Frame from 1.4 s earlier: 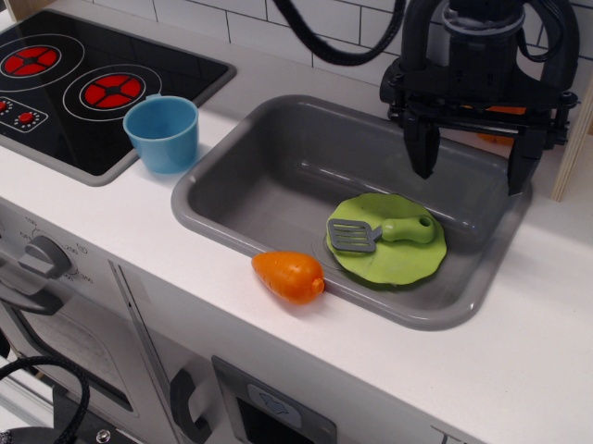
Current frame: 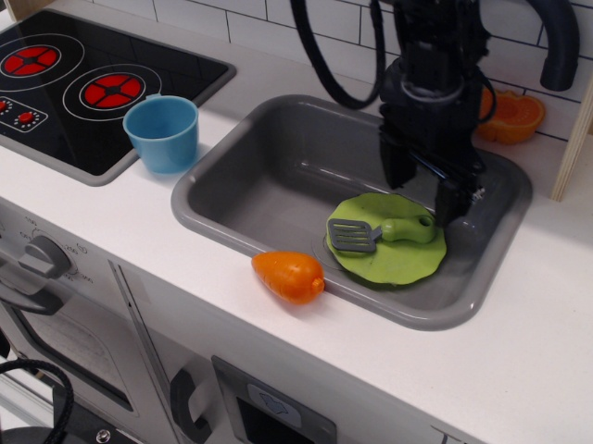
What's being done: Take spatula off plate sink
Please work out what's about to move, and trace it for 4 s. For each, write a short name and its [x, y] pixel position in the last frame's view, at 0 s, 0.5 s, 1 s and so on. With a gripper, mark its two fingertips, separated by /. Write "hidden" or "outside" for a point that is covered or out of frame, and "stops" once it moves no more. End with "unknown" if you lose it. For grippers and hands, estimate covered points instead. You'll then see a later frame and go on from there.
gray spatula with green handle: [381, 232] [381, 232] [384, 239] [387, 242] [357, 223] [322, 207] [298, 218] [288, 225] [286, 227]
black robot gripper: [396, 187]/[444, 226] [390, 208]/[435, 250] [387, 226]/[415, 255] [385, 232]/[407, 253] [353, 215]/[379, 231] [315, 200]/[344, 211] [288, 213]/[319, 220] [271, 217]/[331, 226] [282, 169]/[354, 177]

